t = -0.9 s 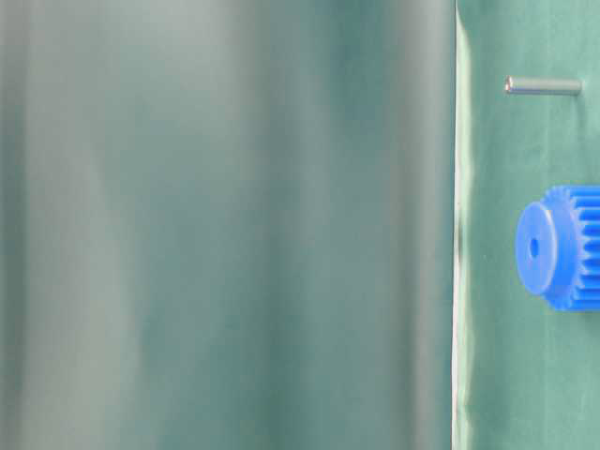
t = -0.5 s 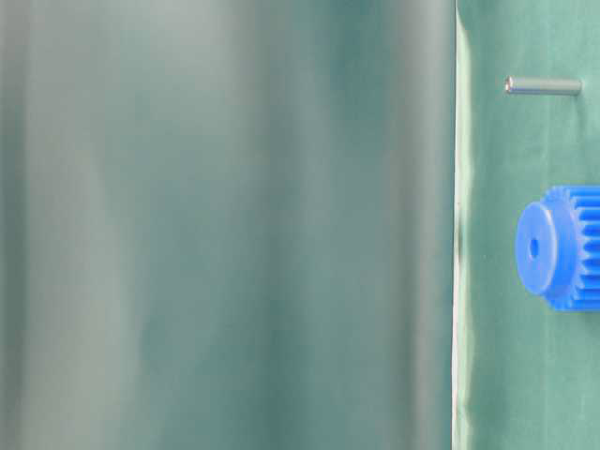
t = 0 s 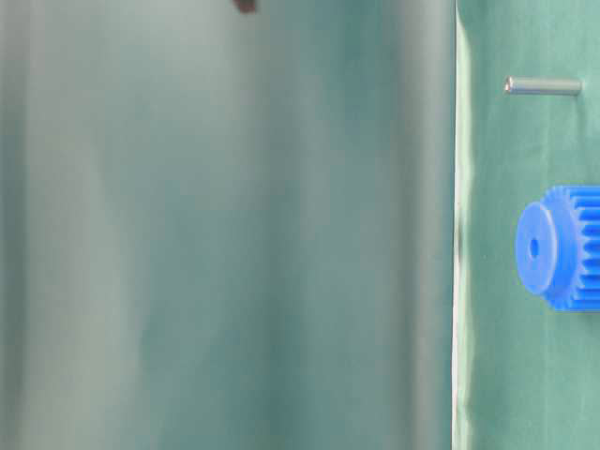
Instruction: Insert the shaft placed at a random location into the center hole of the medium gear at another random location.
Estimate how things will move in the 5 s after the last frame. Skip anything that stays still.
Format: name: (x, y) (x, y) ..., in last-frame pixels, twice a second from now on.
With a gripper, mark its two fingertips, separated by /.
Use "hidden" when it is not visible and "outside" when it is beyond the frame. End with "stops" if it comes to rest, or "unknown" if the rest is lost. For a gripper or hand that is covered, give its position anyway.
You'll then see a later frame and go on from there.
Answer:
silver metal shaft: (544, 86) (544, 86) (544, 86) (543, 86) (534, 85) (499, 91) (463, 93) (461, 113) (465, 194) (480, 218) (495, 243)
black robot gripper: (249, 9)/(241, 5) (423, 64)/(402, 61) (506, 88)/(476, 82) (524, 95)/(496, 89) (511, 94)/(501, 92) (474, 98)/(466, 97) (438, 102)/(432, 100) (436, 122)/(429, 120) (437, 203)/(431, 200) (452, 231)/(446, 227) (467, 258)/(461, 254)

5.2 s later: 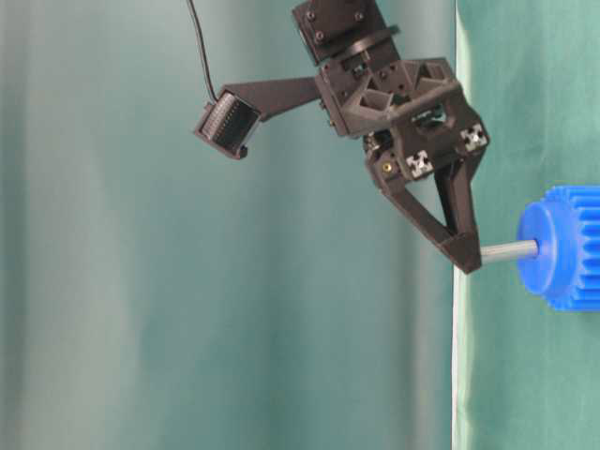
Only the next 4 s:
silver metal shaft: (501, 252) (485, 248) (477, 248) (509, 250) hidden hidden hidden hidden (556, 250)
black robot gripper: (472, 269)/(467, 264) (456, 264)/(451, 260) (448, 263)/(444, 259) (481, 265)/(476, 261) (511, 263)/(504, 259) (515, 262)/(508, 257) (481, 262)/(474, 257) (447, 263)/(441, 256) (426, 263)/(419, 255)

